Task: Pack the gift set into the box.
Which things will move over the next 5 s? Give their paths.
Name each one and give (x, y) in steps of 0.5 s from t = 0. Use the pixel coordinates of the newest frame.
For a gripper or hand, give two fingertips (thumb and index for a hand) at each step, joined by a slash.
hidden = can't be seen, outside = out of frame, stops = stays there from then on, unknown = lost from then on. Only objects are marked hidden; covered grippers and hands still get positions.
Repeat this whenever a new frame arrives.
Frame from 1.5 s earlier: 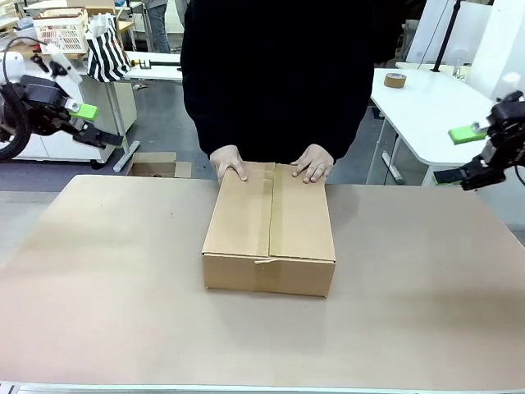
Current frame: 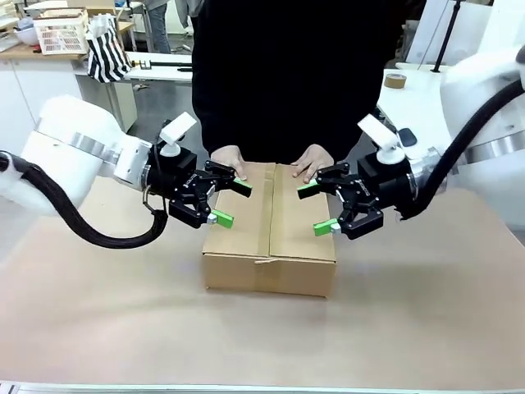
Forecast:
roll of brown tape: (395, 80) (395, 80) (395, 80) (395, 80) (395, 80) (395, 80) (395, 80) (394, 75) (394, 68) (394, 62) (336, 80)
hand on the left: (245, 179)/(220, 184) (245, 179)/(220, 184) (245, 179)/(220, 184) (245, 178)/(220, 184) (244, 178)/(219, 183) outside outside outside outside (391, 67)/(399, 54) (322, 75)/(336, 62)
hand on the right: (290, 164)/(294, 176) (290, 164)/(294, 176) (290, 164)/(294, 176) (291, 163)/(294, 176) (290, 163)/(293, 176) (309, 153)/(313, 161) (327, 143)/(332, 147) outside outside outside (321, 71)/(326, 79)
robot's left gripper: (234, 223)/(252, 192) (238, 216)/(243, 188) (239, 229)/(244, 203) stops
robot's right gripper: (298, 196)/(313, 228) (313, 212)/(320, 242) (305, 207)/(303, 234) (296, 215)/(296, 240) stops

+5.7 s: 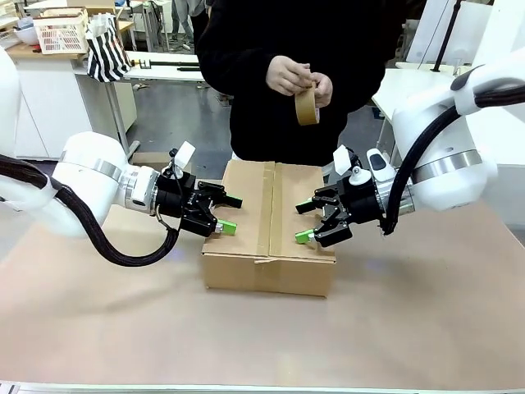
roll of brown tape: (307, 105) (290, 115) (274, 125) (272, 146) (274, 159) (275, 163) (276, 163) (276, 157) (277, 144) (277, 145) (275, 156)
hand on the left: (310, 84)/(316, 79) (292, 117)/(296, 117) (274, 149)/(277, 156) (268, 228)/(272, 236) (271, 266)/(270, 277) (272, 274)/(269, 286) (269, 279)/(267, 295) (278, 213)/(279, 233) (281, 155)/(286, 173) (278, 151)/(283, 167) (275, 157)/(281, 174)
hand on the right: (311, 76)/(315, 92) (292, 91)/(300, 106) (274, 105)/(285, 120) (271, 125)/(283, 138) (273, 142)/(285, 151) (275, 147)/(287, 155) (275, 147)/(287, 155) (274, 140)/(288, 151) (275, 127)/(288, 141) (275, 132)/(287, 142) (273, 147)/(285, 154)

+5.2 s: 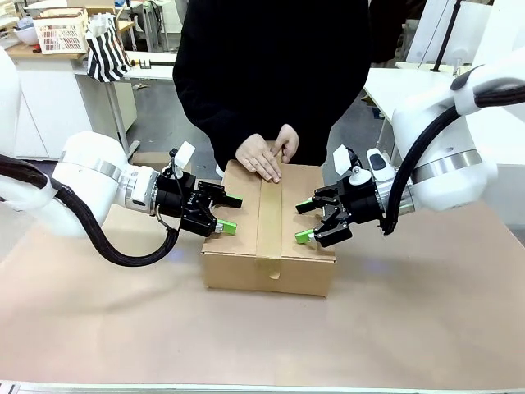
robot's left gripper: (237, 229)/(243, 204) (237, 229)/(243, 204) (237, 229)/(243, 204) (237, 229)/(243, 204) (237, 229)/(243, 204) (237, 229)/(243, 204) (237, 229)/(243, 204) (237, 229)/(243, 204) (237, 226)/(244, 203) (185, 194)/(202, 203) (185, 196)/(202, 206)

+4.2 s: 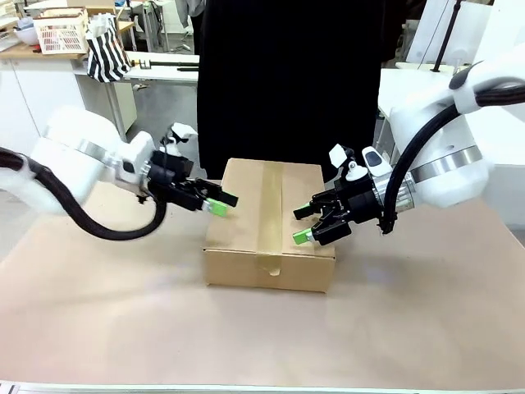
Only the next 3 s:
robot's left gripper: (229, 214)/(240, 202) (170, 190)/(186, 202) (186, 198)/(203, 207) (154, 190)/(150, 211) (167, 198)/(167, 216) stops
robot's right gripper: (295, 216)/(295, 239) (295, 216)/(295, 239) (295, 218)/(294, 238) (295, 217)/(295, 239) (307, 203)/(307, 201) (396, 208)/(393, 183) (387, 189)/(388, 161)

